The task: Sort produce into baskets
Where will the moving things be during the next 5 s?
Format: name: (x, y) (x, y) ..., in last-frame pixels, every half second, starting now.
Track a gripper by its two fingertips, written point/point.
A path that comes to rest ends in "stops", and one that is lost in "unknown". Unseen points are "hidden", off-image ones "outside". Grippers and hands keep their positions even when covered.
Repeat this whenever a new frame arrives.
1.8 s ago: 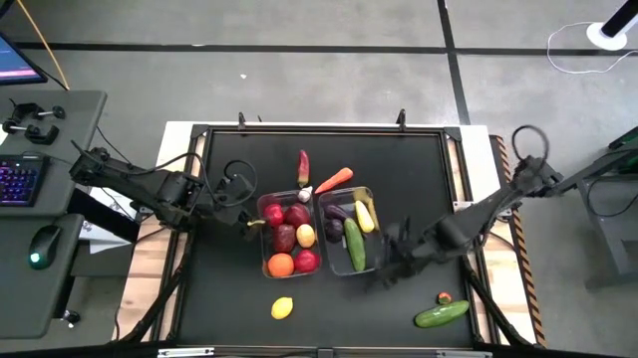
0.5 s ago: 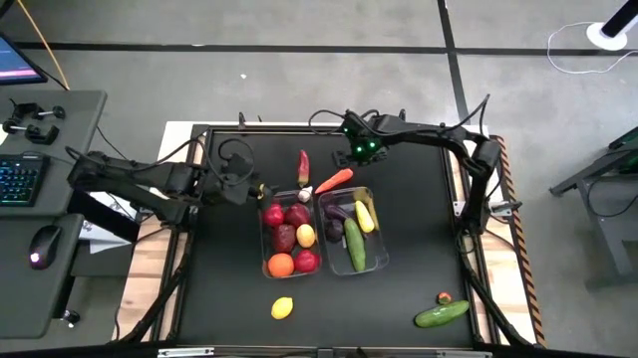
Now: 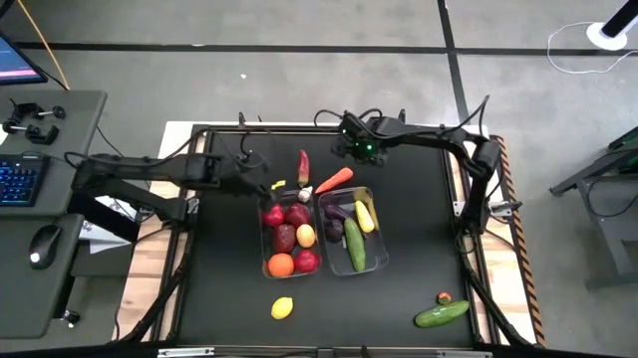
orange carrot: (335, 180) (335, 180) (335, 180) (354, 180) (379, 180) (368, 230) (367, 243) stops
left gripper: (266, 211)/(273, 204) (267, 214)/(274, 207) (268, 217)/(276, 211) (269, 208)/(277, 202) (271, 195)/(277, 190) (282, 189)/(296, 183) (290, 186)/(303, 180) (295, 171)/(311, 170) (293, 167)/(311, 177) (293, 166)/(304, 177) (290, 168)/(302, 180)
right gripper: (353, 165)/(332, 152) (351, 173)/(334, 160) (348, 181)/(336, 168) (364, 177)/(351, 168) (385, 169)/(371, 166) (371, 224)/(359, 218) (367, 226)/(351, 211) (371, 214)/(363, 198) stops

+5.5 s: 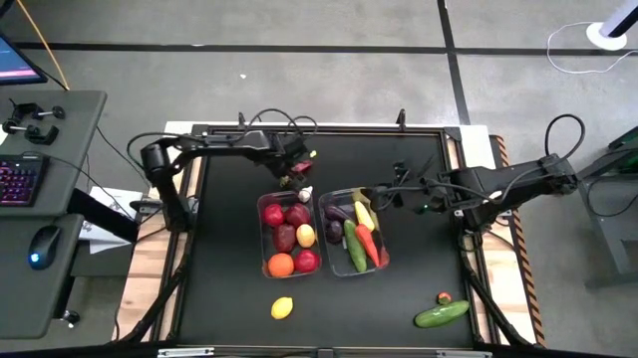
red chili pepper: (297, 171) (301, 169) (300, 157) (328, 158) (348, 220) (342, 247) (341, 253) stops
left gripper: (287, 171)/(300, 184) (291, 171)/(302, 182) (291, 161)/(302, 173) (311, 159)/(317, 171) (335, 211)/(331, 223) (319, 197)/(320, 205) (287, 174)/(311, 181) (282, 179)/(310, 186) (292, 187)/(312, 192) (299, 181)/(310, 186) (310, 153)/(319, 154)
right gripper: (372, 207)/(362, 191) (371, 207)/(361, 191) (370, 213)/(362, 197) (373, 205)/(363, 191) (389, 190)/(378, 176) (389, 190)/(377, 176) (389, 190)/(376, 176) (387, 192)/(375, 178) (387, 192)/(375, 179) (387, 192)/(375, 179) (389, 197)/(378, 183)

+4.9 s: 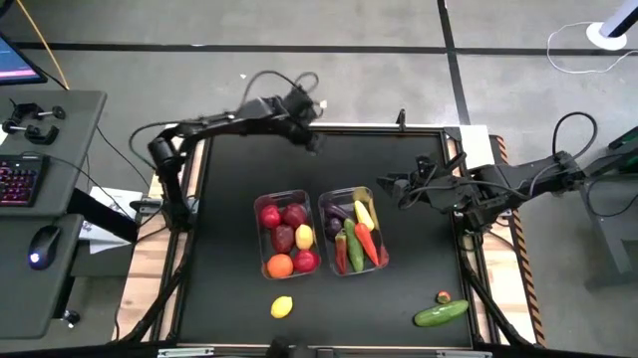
small strawberry: (444, 298) (444, 298) (444, 298) (444, 298) (444, 298) (444, 298) (444, 298) hidden hidden hidden (292, 251)
left gripper: (310, 150)/(318, 152) (309, 165)/(322, 162) (309, 179)/(325, 171) (308, 194)/(329, 181) (302, 191)/(325, 175) (295, 188)/(322, 170) (287, 182)/(316, 163) (274, 169)/(302, 150) (261, 156)/(287, 138) (256, 151)/(281, 134) (256, 151)/(280, 135)
right gripper: (388, 193)/(376, 179) (395, 215)/(384, 200) (402, 237)/(393, 221) (409, 259)/(402, 242) (411, 276)/(399, 266) (413, 294)/(397, 290) (406, 304)/(387, 304) (361, 283)/(346, 279) (316, 261)/(306, 255) (317, 251)/(310, 240) (359, 267)/(350, 250)

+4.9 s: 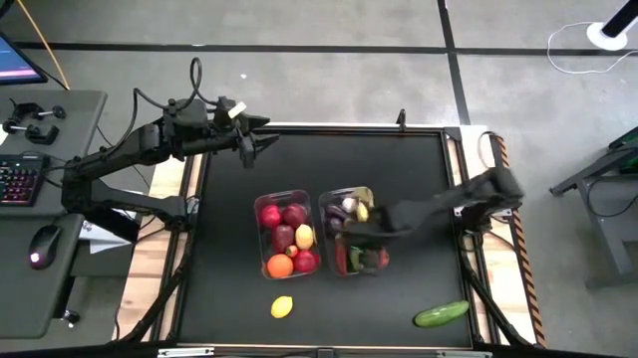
green cucumber: (442, 314) (442, 314) hidden hidden hidden (359, 238) (356, 256) stops
left gripper: (256, 151)/(280, 135) (256, 150)/(279, 134) (257, 148)/(279, 132) (257, 148)/(279, 132) (255, 157)/(278, 143) (253, 186)/(275, 176) (255, 232)/(272, 221) (262, 285)/(276, 263) (270, 307)/(287, 282) (272, 316)/(293, 298) (266, 318)/(283, 305)
right gripper: (343, 249)/(336, 234) (409, 315)/(395, 292) (436, 324)/(421, 302) (419, 298)/(411, 280) (382, 251)/(373, 237) (371, 234)/(358, 220) (382, 225)/(370, 210) (393, 213)/(387, 201) (401, 215)/(393, 204) stops

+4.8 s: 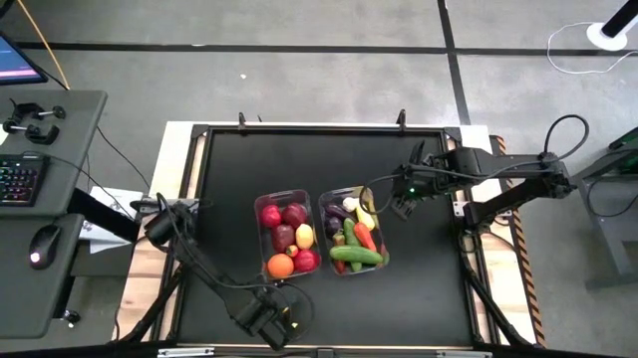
yellow lemon: (281, 310) (284, 314) (284, 314) hidden (284, 314) (284, 314) hidden (286, 288) (279, 228) (300, 241) (304, 244)
left gripper: (273, 317)/(290, 303) (256, 320)/(273, 306) (254, 324)/(272, 302) (273, 313)/(296, 290) (278, 321)/(305, 298) (279, 321)/(306, 302) (279, 315)/(297, 300) (280, 299)/(290, 281) (276, 238)/(278, 218) (264, 234)/(267, 207) (254, 218)/(257, 198)
right gripper: (400, 214)/(392, 204) (397, 213)/(390, 203) (395, 213)/(388, 203) (394, 212)/(387, 203) (393, 211)/(387, 203) (392, 210)/(386, 202) (392, 209)/(386, 201) (392, 210)/(386, 202) (392, 210)/(386, 202) (408, 211)/(402, 202) (418, 226)/(413, 217)

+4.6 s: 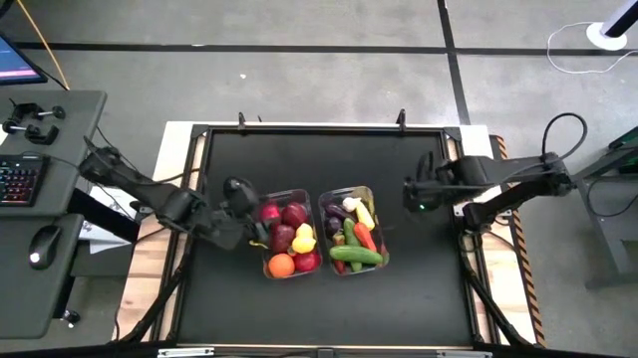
left gripper: (262, 234)/(265, 205) (252, 214)/(255, 197) (241, 194)/(245, 189) (242, 189)/(245, 186) (248, 194)/(250, 191) (253, 203)/(253, 200) stops
right gripper: (411, 212)/(405, 202) (420, 229)/(415, 221) (430, 247)/(425, 241) (428, 252)/(423, 246) (416, 249)/(413, 245) (415, 238)/(413, 235) (409, 211)/(409, 208) (406, 206)/(406, 203) (400, 211)/(400, 208) stops

